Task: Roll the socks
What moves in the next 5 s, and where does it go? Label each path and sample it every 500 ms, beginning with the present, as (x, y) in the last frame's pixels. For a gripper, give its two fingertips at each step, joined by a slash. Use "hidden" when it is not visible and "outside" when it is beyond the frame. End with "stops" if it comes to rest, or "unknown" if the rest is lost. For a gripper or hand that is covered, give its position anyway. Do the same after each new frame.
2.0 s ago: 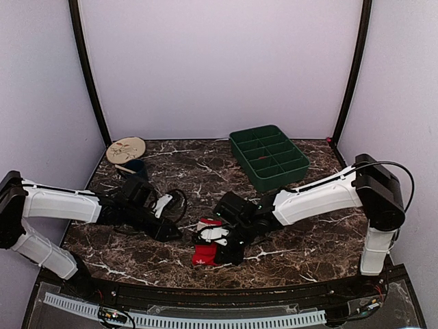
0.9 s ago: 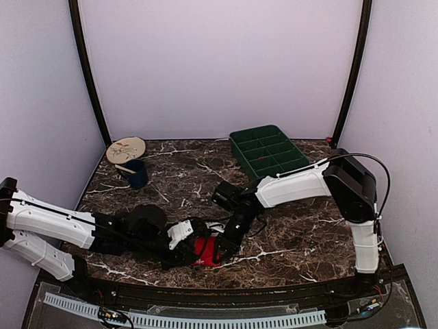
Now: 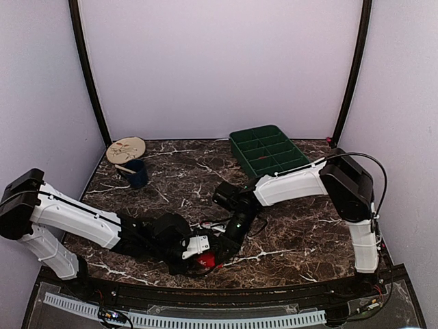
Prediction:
robot's left gripper: (199, 257)/(201, 267) (201, 261)/(202, 268) (201, 264)/(201, 269) (202, 269)/(202, 271) (201, 263)/(202, 264) (205, 262)/(205, 263) (201, 256)/(201, 257) (202, 263)/(202, 263) stops
robot's right gripper: (217, 263)/(217, 263) (216, 263)/(216, 263) (216, 263)/(216, 263) (215, 263)/(215, 263) (215, 263)/(216, 261) (218, 258)/(220, 256) (223, 255)/(225, 253) (237, 252)/(241, 249) (235, 254)/(239, 247) (216, 266)/(220, 252) (215, 268)/(218, 250)

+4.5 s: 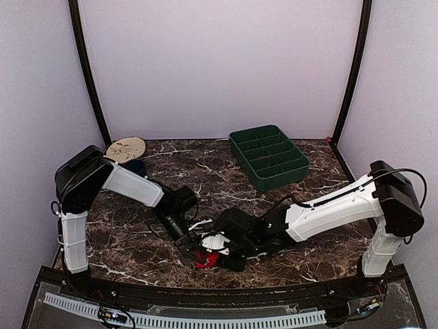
red and beige socks: (209, 250) (209, 249) (209, 249) (209, 248) (209, 248) (209, 247) (209, 247) (210, 246) (214, 243) (218, 245) (221, 249)
robot's left gripper: (204, 262)/(204, 262) (203, 263)/(203, 263) (204, 263)/(204, 263) (203, 258)/(203, 258) (203, 257)/(203, 257) (203, 257)/(203, 257) (203, 257)/(203, 257) (202, 249)/(203, 250) (197, 237)/(200, 239) (196, 234)/(200, 241) (204, 240)/(205, 253)
robot's right gripper: (216, 266)/(219, 251) (216, 268)/(218, 250) (215, 260)/(216, 255) (218, 261)/(218, 255) (219, 262)/(220, 254) (219, 261)/(220, 253) (219, 258)/(219, 256) (218, 259)/(218, 258) (221, 258)/(221, 258) (225, 258)/(225, 258) (227, 263)/(227, 262)

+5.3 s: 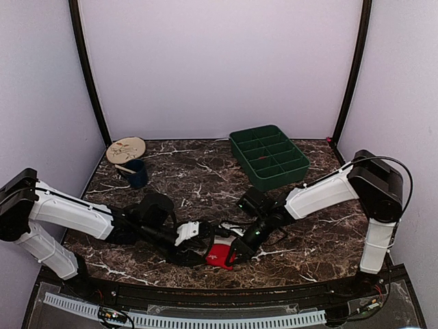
robot's left gripper: (206, 247)/(205, 262) (214, 253)/(212, 267) (215, 255)/(214, 262) (217, 258)/(216, 261) (219, 261)/(218, 263) (213, 258)/(213, 260) (216, 260)/(216, 261) (215, 260)/(215, 261) stops
robot's right gripper: (227, 264)/(227, 264) (227, 265)/(227, 264) (228, 264)/(228, 264) (229, 264)/(229, 264) (231, 264)/(233, 262) (239, 255)/(243, 252) (252, 248)/(257, 242) (238, 272)/(243, 260) (225, 268)/(229, 254) (226, 273)/(229, 260) (225, 268)/(226, 266)

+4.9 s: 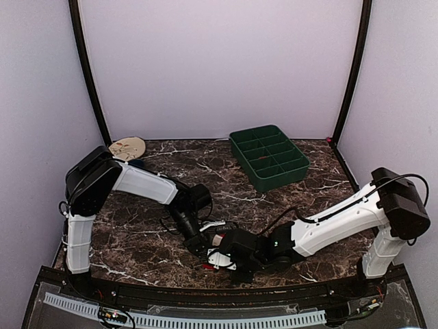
red and beige socks: (219, 252) (221, 252) (228, 252) (234, 252) (235, 256) (235, 258) (235, 261) (230, 253) (227, 244) (228, 245) (225, 250)
robot's left gripper: (213, 262)/(212, 263) (210, 246)/(211, 249) (205, 236)/(207, 242) (217, 240)/(218, 253) (226, 251)/(223, 265) (227, 259)/(224, 268) (226, 268)/(225, 270) (220, 257)/(220, 259) (214, 249)/(214, 251) (220, 255)/(220, 256) (217, 260)/(217, 261)
robot's right gripper: (225, 268)/(226, 266) (227, 263)/(227, 262) (233, 259)/(233, 259) (236, 263)/(237, 263) (237, 266)/(237, 266) (238, 268)/(238, 268) (240, 270)/(240, 270) (240, 257)/(246, 254) (246, 244)/(252, 239) (249, 251)/(255, 242) (241, 266)/(245, 253)

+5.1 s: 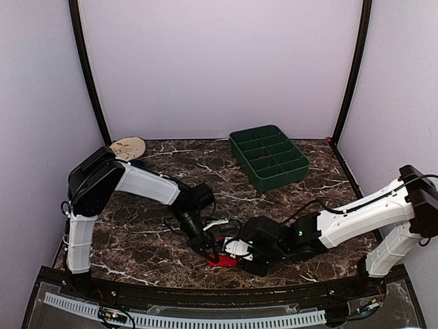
red and beige socks: (224, 252) (223, 252) (223, 252) (223, 252) (228, 251) (233, 250) (236, 252) (236, 255) stops
robot's left gripper: (217, 261)/(216, 262) (216, 261)/(216, 262) (216, 261)/(216, 262) (217, 251)/(218, 253) (213, 237)/(216, 242) (214, 228)/(216, 238) (222, 236)/(221, 251) (226, 248)/(222, 262) (227, 253)/(222, 265) (228, 258)/(226, 262) (229, 259)/(228, 261)
robot's right gripper: (236, 267)/(239, 253) (230, 270)/(232, 256) (229, 265)/(229, 264) (229, 262)/(230, 261) (233, 261)/(234, 260) (236, 259)/(237, 259) (238, 262)/(239, 261) (239, 264)/(240, 264) (240, 266)/(240, 266) (239, 267)/(240, 267) (239, 266)/(242, 264)

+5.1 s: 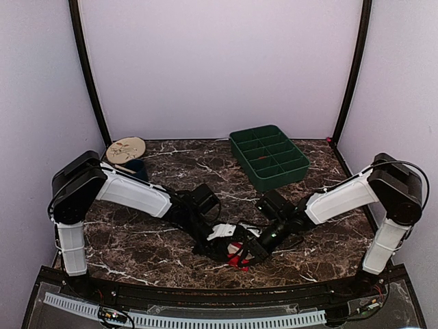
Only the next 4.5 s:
robot's left gripper: (228, 259)/(227, 261) (226, 258)/(225, 260) (224, 259)/(224, 260) (225, 261)/(225, 262) (225, 261)/(224, 262) (225, 261)/(224, 261) (225, 261)/(224, 262) (221, 252)/(221, 255) (220, 243)/(221, 249) (231, 242)/(230, 254)
robot's right gripper: (239, 265)/(242, 262) (246, 253)/(251, 249) (253, 246)/(259, 240) (248, 259)/(253, 250) (236, 266)/(241, 255) (236, 268)/(240, 258) (237, 267)/(238, 266) (236, 265)/(236, 264) (240, 263)/(241, 262) (245, 266)/(245, 266)

